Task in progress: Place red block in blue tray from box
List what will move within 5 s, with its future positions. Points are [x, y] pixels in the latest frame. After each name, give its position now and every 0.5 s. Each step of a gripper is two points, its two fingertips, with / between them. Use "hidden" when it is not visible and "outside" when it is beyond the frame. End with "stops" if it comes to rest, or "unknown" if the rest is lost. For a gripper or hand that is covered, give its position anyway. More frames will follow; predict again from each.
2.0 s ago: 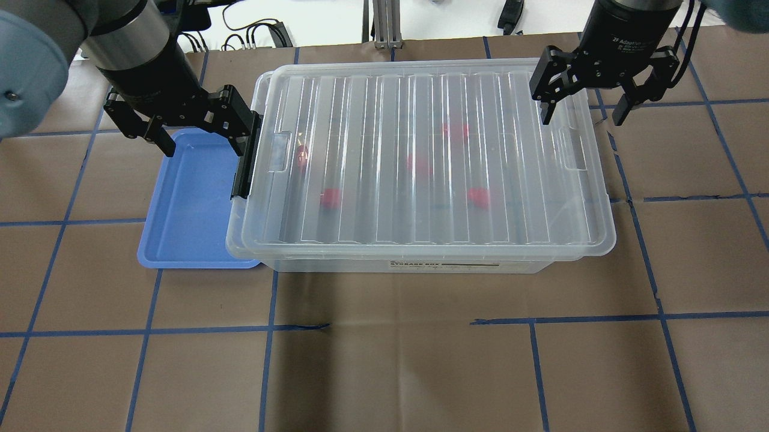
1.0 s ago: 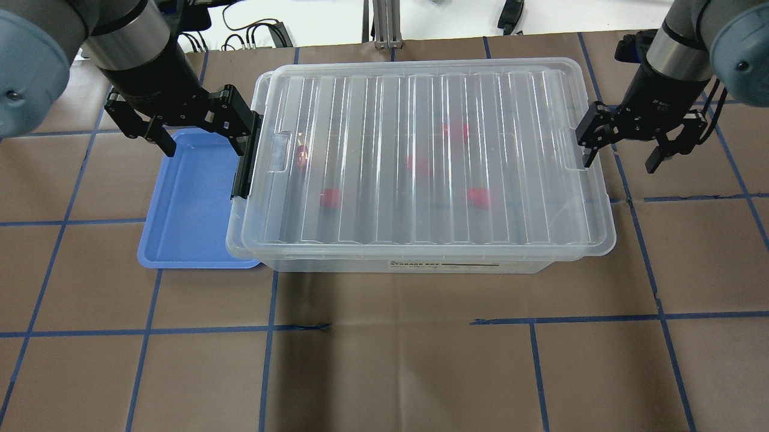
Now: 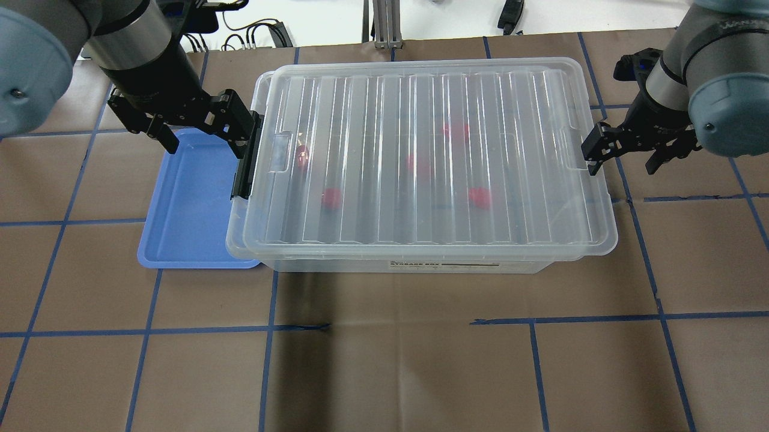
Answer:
clear plastic box lid: [429, 157] [440, 157] [462, 157] [506, 157] [549, 158] [573, 159] stops
red block: [329, 198] [329, 198] [329, 198] [329, 198] [329, 198] [329, 198] [329, 198] [329, 198] [329, 189] [308, 166] [258, 146]
robot's left gripper: [179, 149]/[240, 153] [191, 150]/[241, 169] [213, 146]/[240, 181] [241, 132]/[251, 173] [296, 131]/[300, 171] [325, 148]/[327, 186] [327, 172]/[328, 207] [329, 178]/[330, 211] [331, 185]/[331, 199] [311, 161]/[312, 176] [252, 141]/[255, 157]
robot's right gripper: [592, 171]/[646, 170] [602, 171]/[656, 169] [625, 172]/[678, 169] [670, 176]/[724, 173] [717, 179]/outside [758, 187]/outside outside outside [745, 114]/outside [626, 89]/[698, 101] [556, 97]/[626, 111]

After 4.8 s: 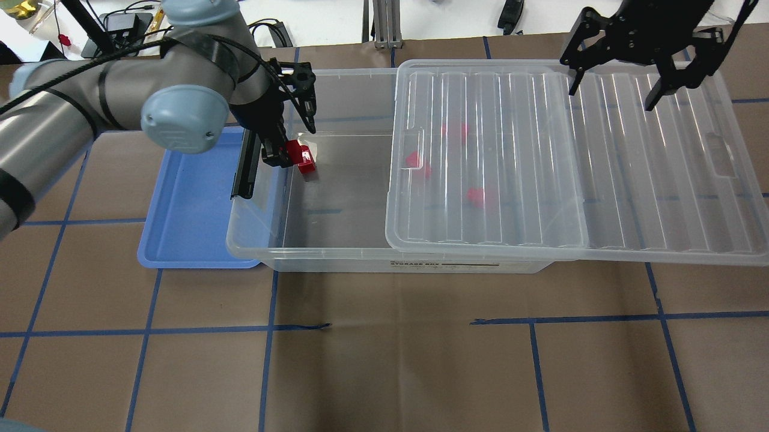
clear plastic box lid: [578, 160] [578, 160] [578, 160] [578, 160] [578, 160] [578, 160] [578, 160] [575, 160] [558, 159] [544, 157] [532, 156]
red block: [287, 152] [231, 150] [180, 158] [190, 174] [205, 187] stops
robot's left gripper: [284, 150]/[286, 165] [214, 140]/[217, 155] [179, 154]/[178, 169] [192, 170]/[189, 183] [207, 184]/[205, 196] [207, 169]/[201, 198] [196, 147]/[192, 184] [175, 143]/[175, 185] [169, 139]/[193, 174] [187, 134]/[234, 155] [181, 146]/[239, 153]
robot's right gripper: [576, 93]/[646, 107] [551, 99]/[621, 112] [579, 100]/[650, 106] [697, 103]/[768, 103] outside outside [761, 167]/outside [751, 164]/outside [736, 167]/outside [722, 166]/outside [713, 169]/outside

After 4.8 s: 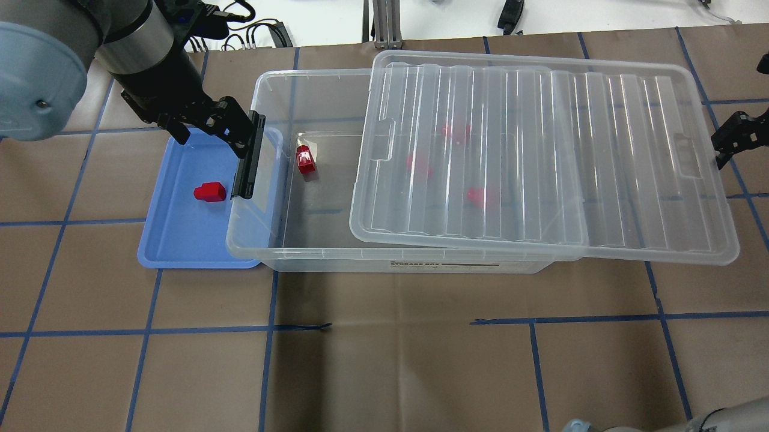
clear plastic box lid: [540, 156] [523, 156] [518, 156] [510, 157] [498, 158] [481, 162] [467, 165] [443, 167] [430, 167] stops
robot's left gripper: [188, 141]/[242, 153] [171, 149]/[232, 154] stops
robot's right gripper: [718, 166]/outside [701, 174]/[757, 178] [692, 173]/[745, 170] [686, 165]/[737, 159] [666, 159]/[716, 152] [647, 155]/[698, 151] [635, 155]/[688, 155] [612, 151]/[665, 156] [602, 150]/[656, 154] [610, 130]/[666, 134] [611, 93]/[675, 98]

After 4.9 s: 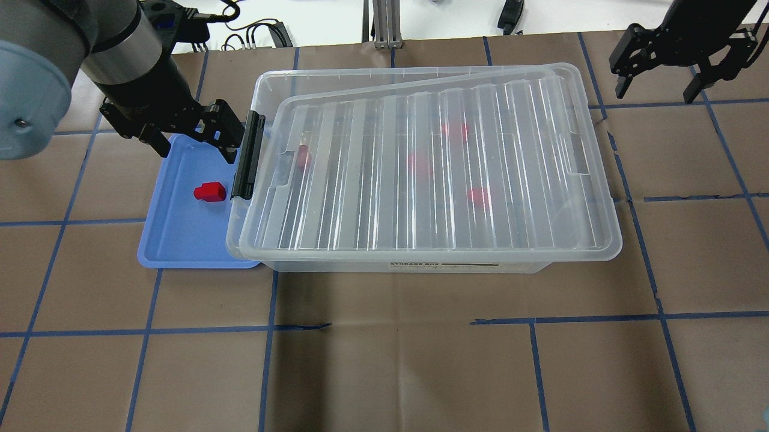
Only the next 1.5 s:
robot's right gripper: [618, 96]/[681, 100] [553, 93]/[618, 97] [539, 104]/[605, 107] [544, 117]/[611, 119]

